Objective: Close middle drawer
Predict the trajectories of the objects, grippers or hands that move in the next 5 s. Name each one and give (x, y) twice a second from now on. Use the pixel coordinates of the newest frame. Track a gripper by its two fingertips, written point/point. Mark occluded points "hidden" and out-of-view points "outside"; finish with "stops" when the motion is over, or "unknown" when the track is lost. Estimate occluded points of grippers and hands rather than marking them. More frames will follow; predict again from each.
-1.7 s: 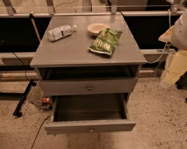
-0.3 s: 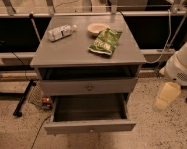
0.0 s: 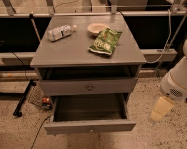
robot gripper: (151, 121)/(160, 86) (150, 124)/(160, 90) (145, 128)/(155, 97) (139, 133)/(149, 105) (132, 139)/(143, 113) (132, 139)/(142, 114) (129, 139)/(140, 116) (126, 140)/(137, 119) (122, 140)/(133, 120) (121, 140)/(128, 123) (122, 137)/(125, 128)

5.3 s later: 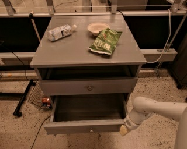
gray wooden drawer: (90, 113) (90, 113) (90, 112) (90, 111) (90, 108) (90, 105) (90, 104) (90, 104) (90, 104) (90, 102) (89, 101)
robot gripper: (122, 135)/(123, 130) (121, 132)/(122, 129) (120, 131)/(121, 128) (120, 127)/(120, 125) (118, 121)/(119, 118) (117, 117)/(117, 115) (116, 117)/(117, 114) (116, 115)/(117, 113) (116, 113)/(116, 111) (115, 111)/(116, 109) (114, 109)/(115, 107)

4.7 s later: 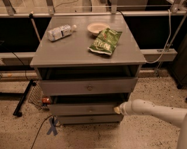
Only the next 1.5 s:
robot gripper: (115, 110)/(115, 108) (114, 108)/(115, 107) (114, 108)/(115, 106) (120, 110)/(121, 108)

